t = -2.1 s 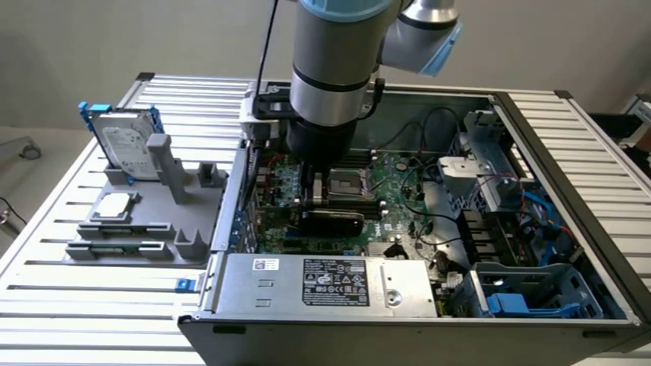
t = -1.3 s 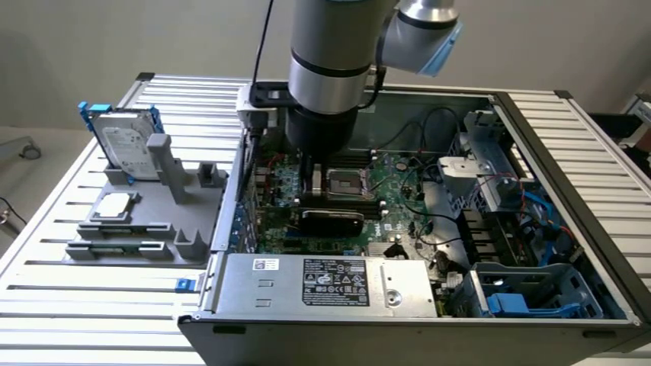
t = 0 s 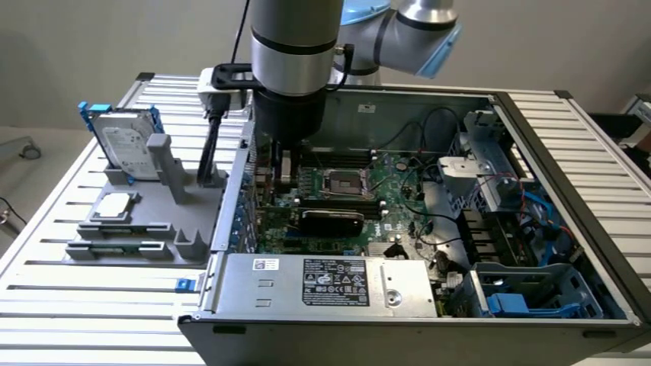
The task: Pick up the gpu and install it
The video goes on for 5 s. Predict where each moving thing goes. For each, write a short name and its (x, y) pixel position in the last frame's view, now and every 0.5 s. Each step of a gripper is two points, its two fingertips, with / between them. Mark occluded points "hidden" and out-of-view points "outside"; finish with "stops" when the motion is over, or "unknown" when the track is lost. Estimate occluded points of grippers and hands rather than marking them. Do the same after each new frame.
gripper: (283, 189)/(283, 190) (274, 190)/(274, 191) (268, 192)/(268, 192) (263, 193)/(263, 193) (261, 194)/(261, 194) (259, 192)/(259, 192) (261, 192)/(261, 192) (261, 194)/(261, 194) (261, 197)/(261, 198) stops

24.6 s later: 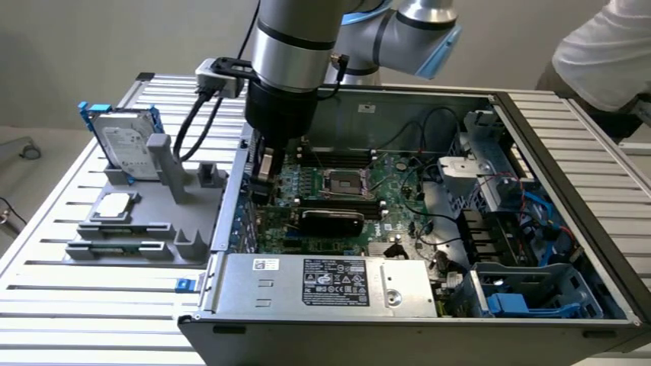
gripper: (261, 201)/(261, 201) (261, 201)/(261, 201) (261, 199)/(261, 199) (262, 199)/(261, 199) (262, 200)/(262, 200) (262, 201)/(262, 201) (265, 201)/(265, 202) (274, 201)/(274, 202) (281, 200)/(281, 200) (286, 195)/(286, 195) (292, 190)/(292, 190)

